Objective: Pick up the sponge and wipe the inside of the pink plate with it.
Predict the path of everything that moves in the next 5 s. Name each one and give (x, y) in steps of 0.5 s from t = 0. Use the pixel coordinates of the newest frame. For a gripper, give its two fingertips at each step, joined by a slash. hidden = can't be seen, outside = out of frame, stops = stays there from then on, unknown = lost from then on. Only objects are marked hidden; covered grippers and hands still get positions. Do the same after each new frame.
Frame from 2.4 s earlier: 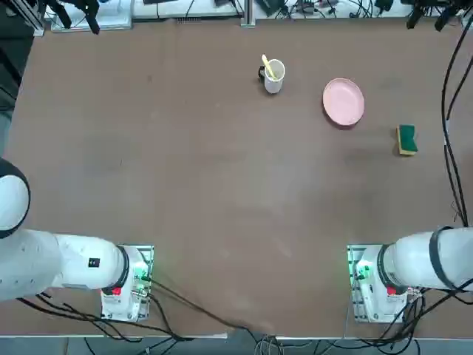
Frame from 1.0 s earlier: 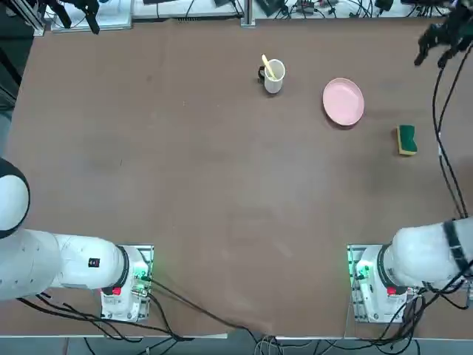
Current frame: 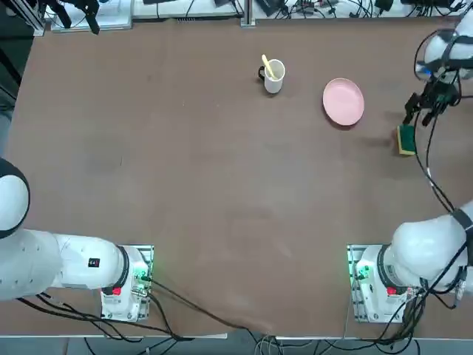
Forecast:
green and yellow sponge: (406, 140) (406, 140) (406, 140) (406, 140) (407, 140) (407, 140) (407, 140) (407, 140) (405, 134) (397, 113) (371, 99)
right gripper: (405, 124)/(424, 125) (407, 133)/(425, 135) (407, 141)/(424, 143) (404, 142)/(421, 144) (402, 142)/(419, 143) (402, 141)/(419, 142) (400, 139)/(416, 142) (400, 140)/(412, 142) (401, 134)/(407, 136) (393, 113)/(399, 114) (368, 97)/(373, 99)

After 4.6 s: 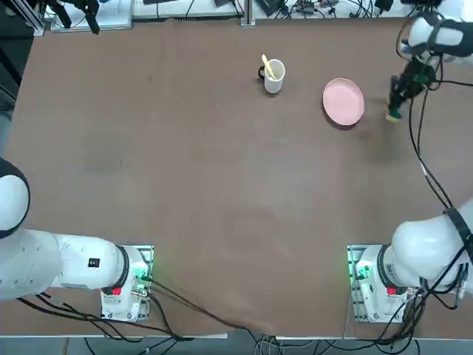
green and yellow sponge: (395, 108) (363, 95) (346, 100) (347, 107) (348, 107) (348, 102) (343, 96) (336, 98) (335, 106) (343, 110) (353, 112)
right gripper: (391, 107)/(397, 109) (360, 94)/(365, 95) (343, 100)/(348, 101) (344, 106)/(350, 108) (345, 107)/(351, 108) (346, 102)/(351, 103) (340, 96)/(346, 97) (334, 98)/(340, 99) (333, 105)/(339, 106) (342, 109)/(347, 109) (353, 111)/(358, 111)

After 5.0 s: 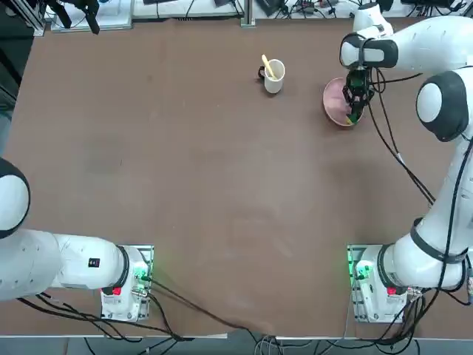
green and yellow sponge: (353, 112) (356, 105) (339, 98) (334, 103) (338, 110) (349, 115) (354, 110) (351, 104) (353, 94) (380, 102) (395, 126)
right gripper: (353, 111)/(358, 111) (353, 104)/(359, 104) (337, 98)/(343, 98) (332, 101)/(338, 102) (336, 109)/(342, 110) (348, 115)/(354, 115) (353, 110)/(359, 110) (350, 103)/(356, 104) (352, 93)/(357, 94) (377, 100)/(383, 101) (393, 124)/(399, 125)

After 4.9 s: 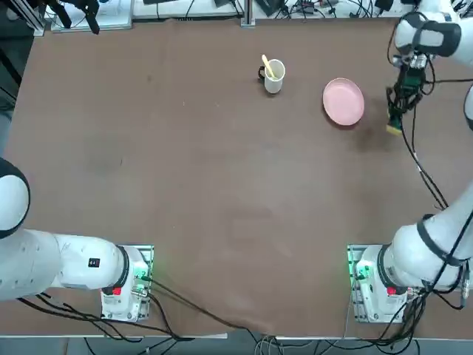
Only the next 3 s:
green and yellow sponge: (395, 121) (395, 144) (396, 148) (397, 152) stops
right gripper: (392, 118)/(398, 118) (393, 143)/(399, 144) (396, 131)/(408, 133) (399, 120)/(417, 122) (406, 86)/(429, 87) (416, 45)/(443, 43) (415, 18)/(444, 16)

